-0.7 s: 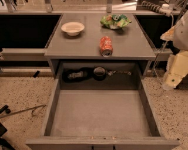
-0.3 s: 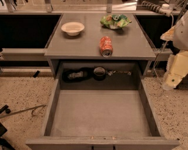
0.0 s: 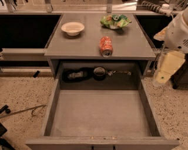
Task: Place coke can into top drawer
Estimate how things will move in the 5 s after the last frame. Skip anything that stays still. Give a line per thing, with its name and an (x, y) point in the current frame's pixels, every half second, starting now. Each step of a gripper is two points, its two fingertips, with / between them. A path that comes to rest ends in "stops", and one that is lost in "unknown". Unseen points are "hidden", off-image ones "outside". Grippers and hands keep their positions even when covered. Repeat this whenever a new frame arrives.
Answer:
robot gripper: (157, 85)/(154, 37) (136, 72)/(146, 39) (124, 66)/(139, 39) (116, 62)/(132, 38) (109, 59)/(125, 37) (101, 57)/(117, 37) (95, 57)/(111, 37) (93, 56)/(108, 38) (95, 54)/(108, 40) (96, 53)/(107, 42) (99, 53)/(107, 44)

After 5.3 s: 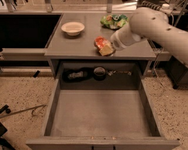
red coke can: (105, 46) (115, 53) (125, 66) (125, 68) (121, 72) (109, 84) (95, 98) (92, 103) (90, 105) (88, 107) (87, 108)
robot gripper: (101, 54)/(108, 44) (115, 61)/(120, 50) (128, 75)/(131, 62) (128, 77)/(131, 64) (124, 81)/(128, 68) (112, 93)/(115, 80) (98, 107)/(102, 93) (93, 112)/(98, 99) (90, 113)/(95, 101) (89, 115)/(94, 103) (88, 116)/(93, 103)

